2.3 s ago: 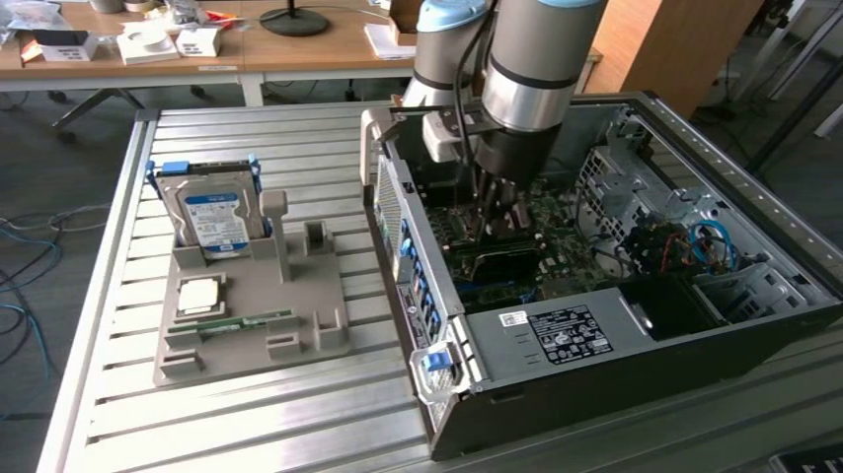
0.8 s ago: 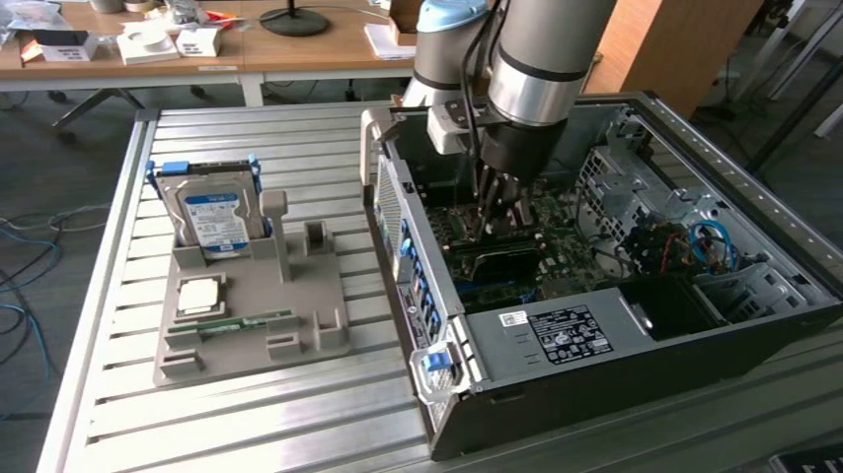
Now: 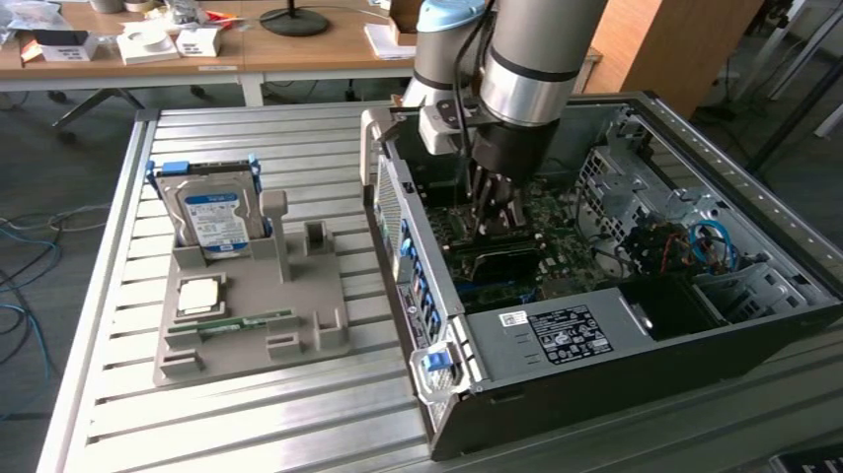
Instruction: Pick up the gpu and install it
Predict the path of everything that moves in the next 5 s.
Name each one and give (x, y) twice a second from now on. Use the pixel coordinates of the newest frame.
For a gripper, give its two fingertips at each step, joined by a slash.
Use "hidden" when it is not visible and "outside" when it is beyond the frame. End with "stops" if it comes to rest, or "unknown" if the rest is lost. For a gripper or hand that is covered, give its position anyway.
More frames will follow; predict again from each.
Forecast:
gripper: (482, 239)/(482, 239) (475, 240)/(475, 240) (469, 241)/(469, 241) (463, 242)/(463, 242) (457, 243)/(457, 243) (455, 243)/(455, 244) (454, 243)/(454, 244) (450, 244)/(450, 245) (447, 245)/(447, 245) stops

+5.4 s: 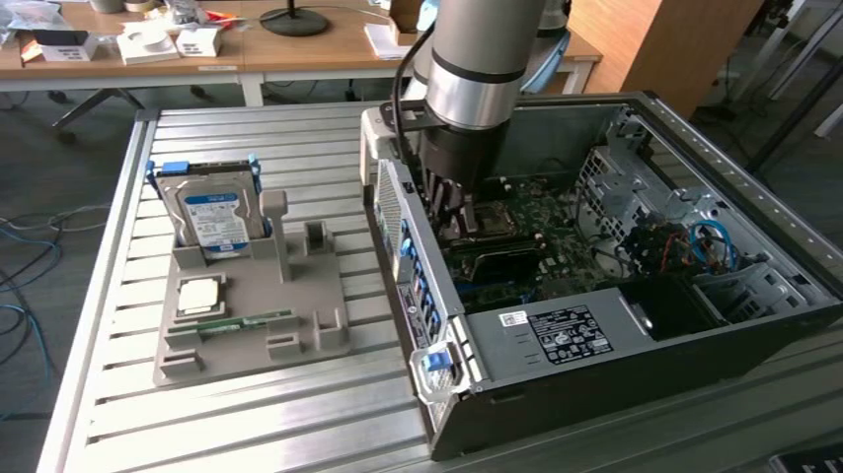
gripper: (442, 245)/(442, 246) (441, 246)/(441, 246) (440, 246)/(441, 246) (440, 246)/(440, 246) (440, 246)/(440, 246) (440, 246)/(440, 246) (445, 245)/(445, 245) (448, 244)/(449, 245) (454, 243)/(454, 244) (460, 242)/(460, 242) (464, 241)/(464, 241)

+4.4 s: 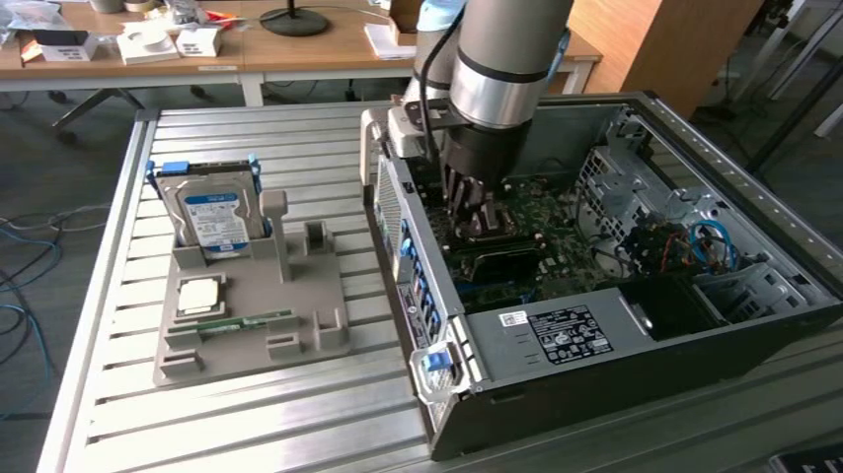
gripper: (459, 242)/(459, 242) (463, 241)/(463, 242) (468, 240)/(469, 241) (476, 239)/(476, 239) (483, 237)/(483, 238) (489, 236)/(489, 237) (493, 235)/(493, 236) stops

